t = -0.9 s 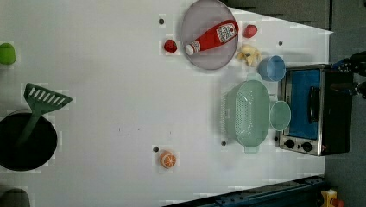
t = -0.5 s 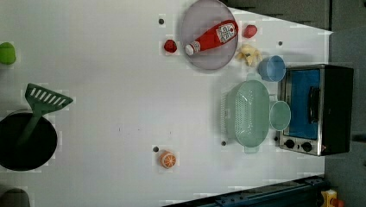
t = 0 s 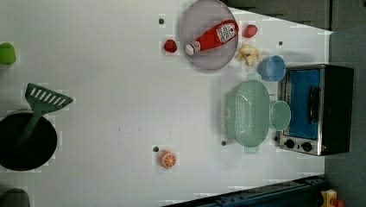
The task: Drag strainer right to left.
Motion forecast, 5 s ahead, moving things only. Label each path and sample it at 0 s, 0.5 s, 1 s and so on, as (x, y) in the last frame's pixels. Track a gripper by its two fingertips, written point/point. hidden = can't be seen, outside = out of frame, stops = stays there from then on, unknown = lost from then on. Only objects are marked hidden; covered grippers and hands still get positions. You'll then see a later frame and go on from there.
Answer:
green oval strainer: (248, 113) (248, 113) (248, 113) (248, 113) (246, 112) (232, 113) (218, 111) (209, 109) (201, 108) (185, 105) (161, 107)
black robot gripper: outside (256, 116)/(266, 139) (242, 102)/(247, 126) (237, 104)/(237, 126) (234, 101)/(235, 122) (221, 104)/(222, 125) (203, 101)/(204, 123) (195, 101)/(196, 123) (188, 100)/(189, 122) (170, 97)/(172, 119) (147, 100)/(149, 123)

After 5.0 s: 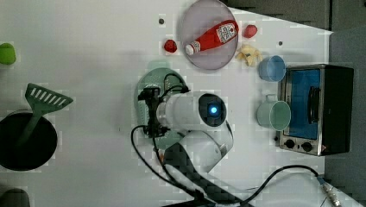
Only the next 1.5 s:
green oval strainer: (160, 107) (146, 112) (141, 115) (144, 116)
black robot gripper: (145, 100)/(147, 123) (129, 103)/(131, 127) (134, 107)/(139, 134) (166, 113)/(173, 142)

